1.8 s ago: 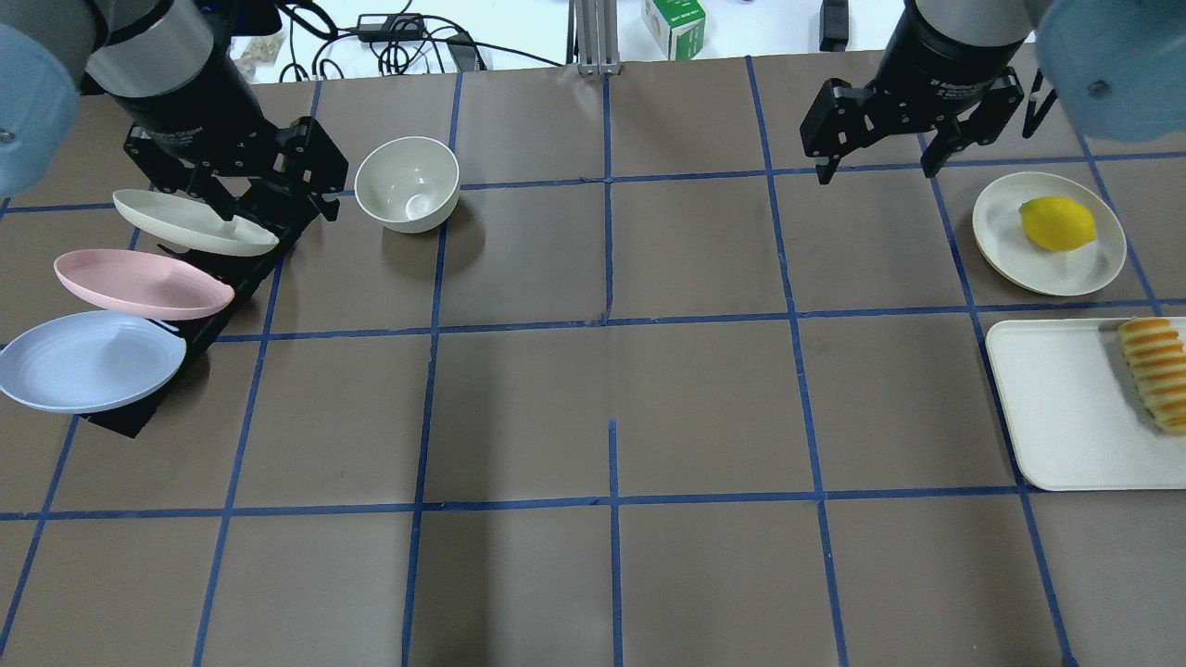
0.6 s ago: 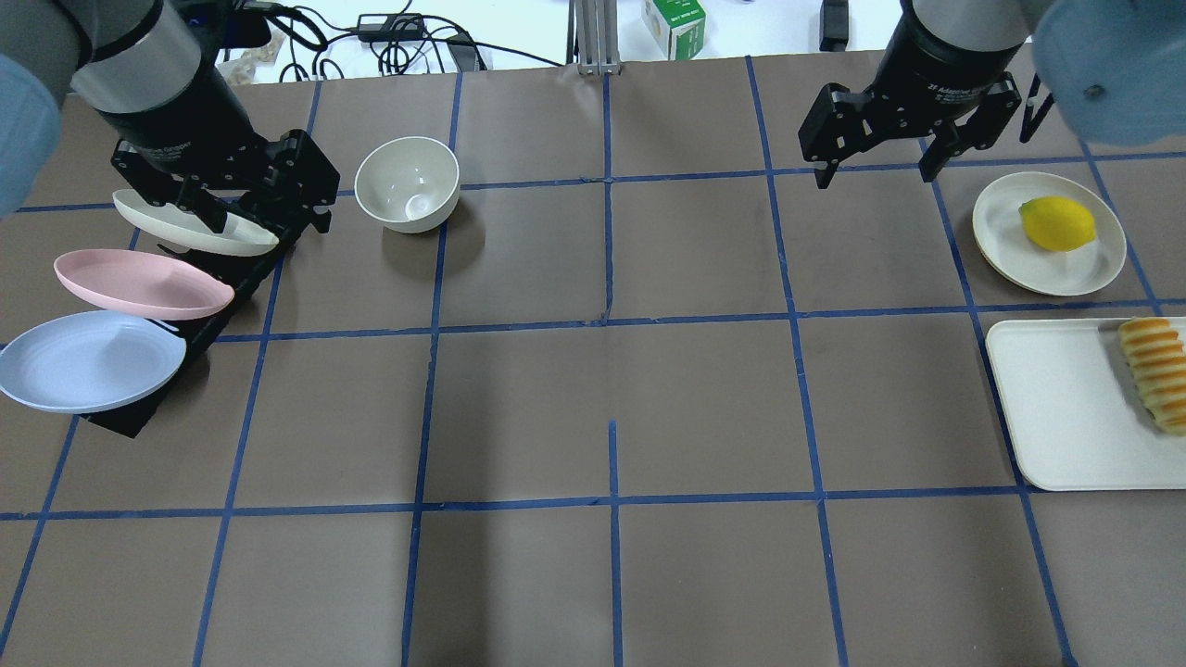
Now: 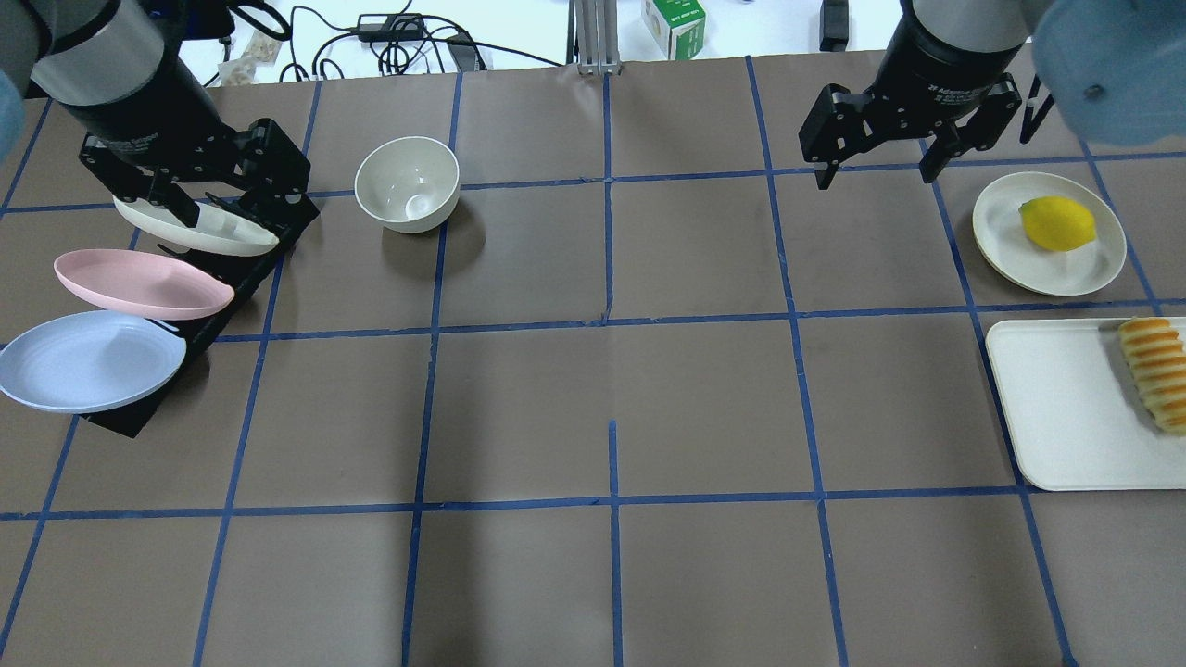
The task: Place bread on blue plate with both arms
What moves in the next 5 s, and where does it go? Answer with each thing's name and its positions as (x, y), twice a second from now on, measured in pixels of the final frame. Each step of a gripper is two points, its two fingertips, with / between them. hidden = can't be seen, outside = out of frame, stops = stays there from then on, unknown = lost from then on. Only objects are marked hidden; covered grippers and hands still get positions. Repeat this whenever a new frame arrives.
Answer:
robot's left gripper: (196, 223)/(293, 218) (121, 210)/(220, 198) outside/(80, 205) outside outside outside outside/(2, 331) outside/(28, 341) (15, 373)/(41, 358) (19, 366)/(23, 363) (5, 358)/(5, 358)
robot's right gripper: (823, 183)/(920, 177) (843, 196)/(940, 191) (954, 195)/(1052, 189) (1101, 276)/outside (1133, 306)/outside (1154, 322)/outside (1146, 335)/outside (1147, 357)/outside (1141, 367)/outside (1132, 374)/outside (1139, 375)/(1180, 373)

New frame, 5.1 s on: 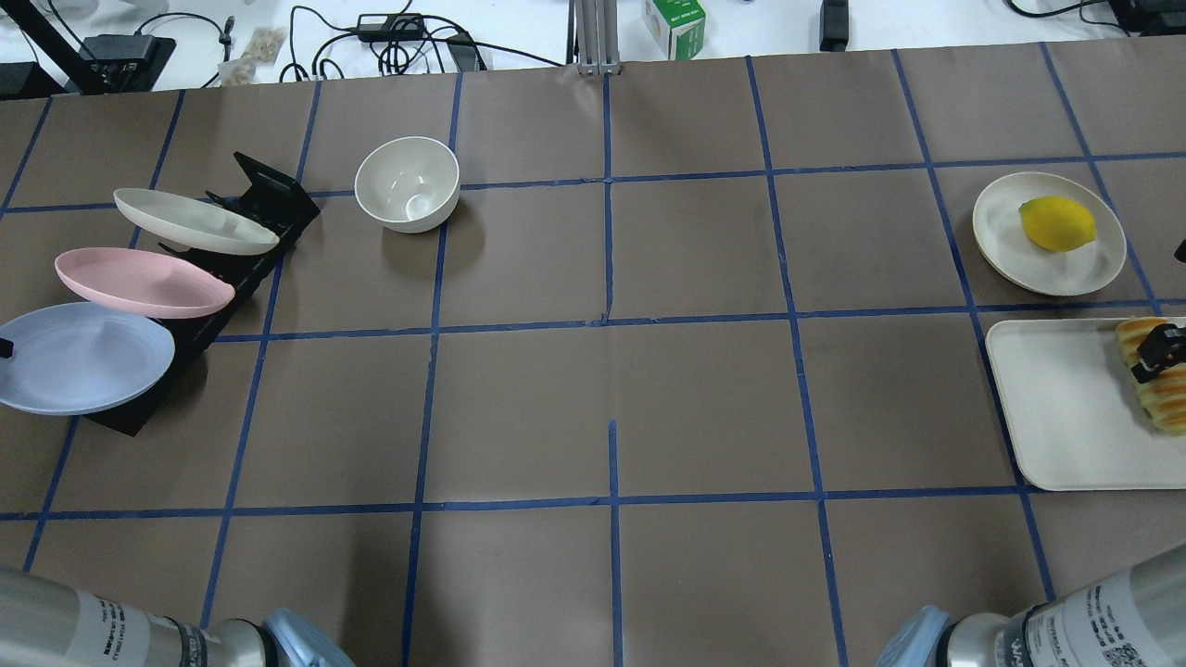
blue plate: (76, 358) (44, 375) (24, 383) (149, 292) (358, 227) (532, 249) (592, 284) (617, 299) (616, 305) (616, 312) (615, 315)
striped bread roll: (1158, 374) (1168, 354) (1181, 325) (1182, 308) (1172, 274) (1105, 226) (994, 229) (849, 248) (774, 269) (699, 291) (652, 309)
robot's left gripper: outside outside outside (55, 287)/(55, 287) (282, 217)/(282, 217) (462, 246)/(462, 246) (530, 283)/(530, 283) (554, 297)/(554, 297) (554, 305)/(560, 303) (500, 271)/(541, 256) (391, 232)/(455, 217)
robot's right gripper: (1144, 374)/(1173, 373) (1164, 354)/(1176, 354) (1176, 326)/(1184, 325) (1181, 310)/outside (1176, 276)/(1184, 274) (1094, 226)/(1104, 225) (980, 227)/(989, 227) (841, 245)/(850, 245) (783, 255)/(791, 255) (692, 272)/(700, 273) (632, 292)/(640, 294)

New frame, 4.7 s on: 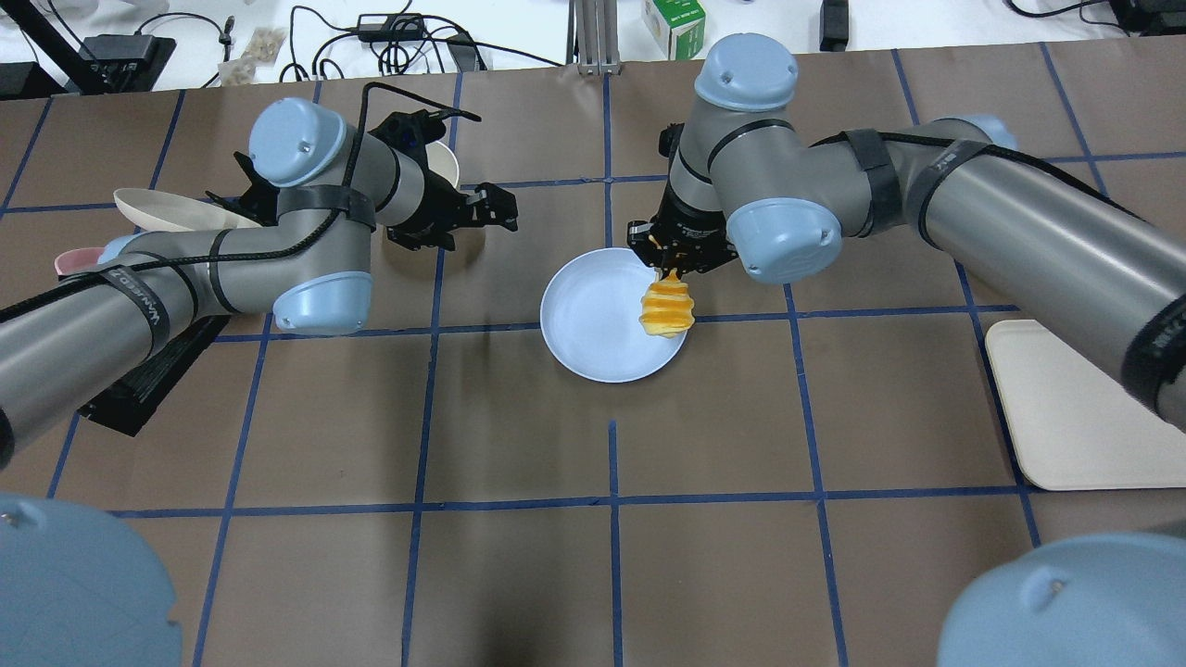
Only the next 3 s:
striped bread roll: (667, 300) (640, 316) (628, 326) stops
robot's left gripper: (456, 247)/(511, 229) (354, 228)/(423, 213) (270, 214)/(355, 196) (254, 246)/(345, 227) (234, 270)/(330, 260) (216, 275)/(315, 268) (214, 275)/(313, 268)
robot's right gripper: (664, 281)/(672, 282) (620, 306)/(629, 308) (595, 286)/(654, 302) (653, 190)/(730, 198) (738, 167)/(838, 167) (823, 176)/(923, 166) (823, 161)/(921, 151)

